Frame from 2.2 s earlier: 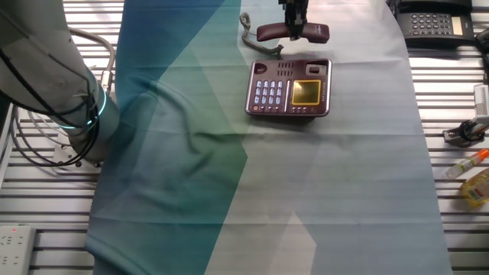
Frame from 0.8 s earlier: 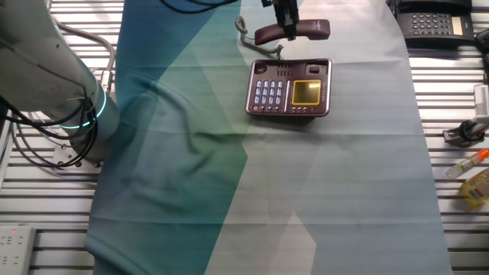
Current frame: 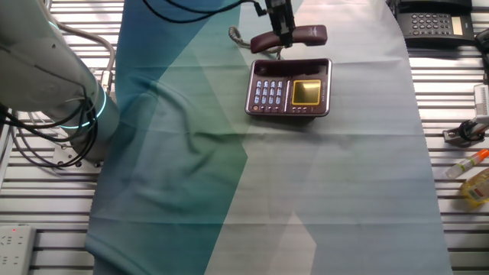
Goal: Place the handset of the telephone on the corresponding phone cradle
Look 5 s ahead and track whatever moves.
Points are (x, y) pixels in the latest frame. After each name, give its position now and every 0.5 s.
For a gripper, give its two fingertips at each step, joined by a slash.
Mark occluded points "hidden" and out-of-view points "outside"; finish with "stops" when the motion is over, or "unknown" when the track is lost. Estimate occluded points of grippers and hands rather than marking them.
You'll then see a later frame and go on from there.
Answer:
maroon telephone handset: (289, 37) (290, 38) (289, 39) (289, 41) (288, 46) (288, 51) (287, 56) (287, 60) (287, 62) stops
gripper: (284, 31)/(288, 46) (286, 32)/(288, 46) (286, 31)/(287, 46) (287, 34)/(286, 49) (283, 41)/(283, 57) (285, 44)/(285, 60) (285, 48)/(286, 64) (284, 51)/(284, 67) (285, 53)/(286, 69) stops

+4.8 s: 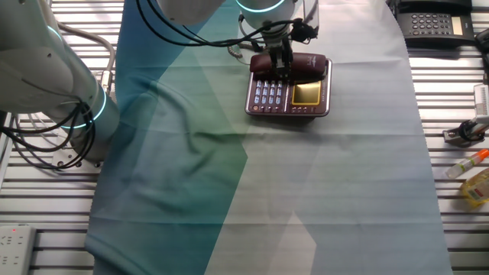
gripper: (285, 56)/(285, 71) (284, 57)/(284, 73) (283, 58)/(284, 74) (283, 58)/(285, 74) (283, 57)/(285, 77) (281, 53)/(284, 79) (280, 52)/(284, 80) (282, 49)/(287, 77) (290, 47)/(297, 75) (304, 44)/(313, 71) (321, 27)/(331, 48)

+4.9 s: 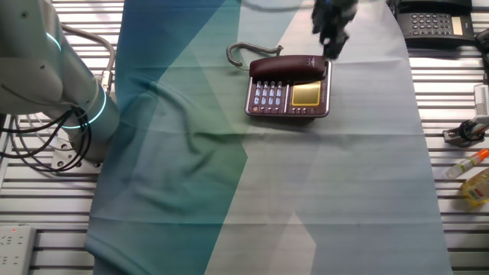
gripper: (316, 34)/(326, 59) (325, 15)/(335, 32) outside/(335, 11) outside outside outside outside outside stops

